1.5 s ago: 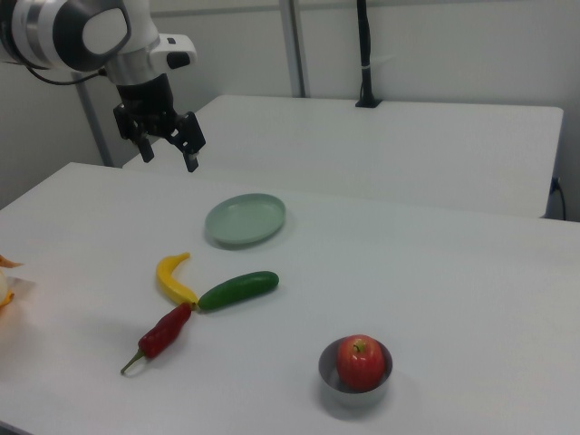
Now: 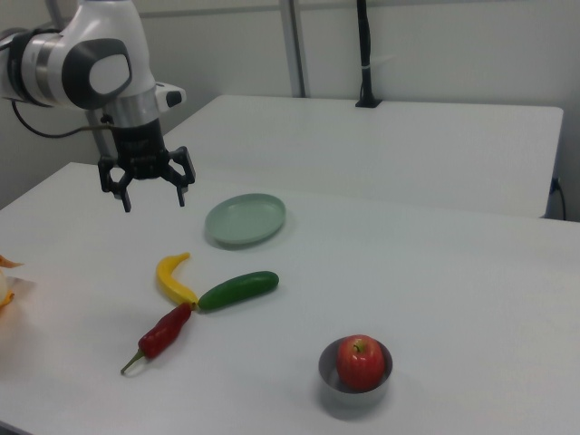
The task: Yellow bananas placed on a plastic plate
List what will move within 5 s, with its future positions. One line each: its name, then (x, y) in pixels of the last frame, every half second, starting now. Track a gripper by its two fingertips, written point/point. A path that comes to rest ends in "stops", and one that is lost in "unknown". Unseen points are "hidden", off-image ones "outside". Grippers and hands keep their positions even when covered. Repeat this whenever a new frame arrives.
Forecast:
yellow banana: (171, 281) (171, 281) (171, 281) (172, 281) (174, 282) (176, 280) (172, 249) (183, 221) (207, 205) (229, 192) (237, 203)
red chili pepper: (162, 334) (162, 334) (162, 334) (162, 334) (162, 334) (133, 364) (121, 375) stops
gripper: (181, 204)/(132, 210) (173, 232)/(126, 241) (182, 252)/(139, 262) (190, 271)/(149, 282) (187, 284)/(158, 293) (179, 285)/(167, 289) (178, 269)/(166, 272) (173, 208)/(162, 208) (208, 194)/(198, 192) (234, 197)/(225, 194) (242, 202)/(224, 196)

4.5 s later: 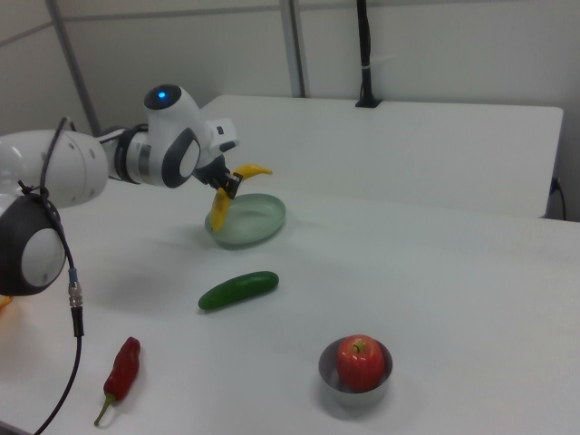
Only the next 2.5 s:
yellow banana: (228, 191) (236, 202) (239, 207) stops
gripper: (233, 196)/(224, 193) (242, 202)/(225, 196) (247, 195)/(216, 185) (239, 165)/(207, 155) (203, 147)/(168, 136) (145, 156)/(112, 141)

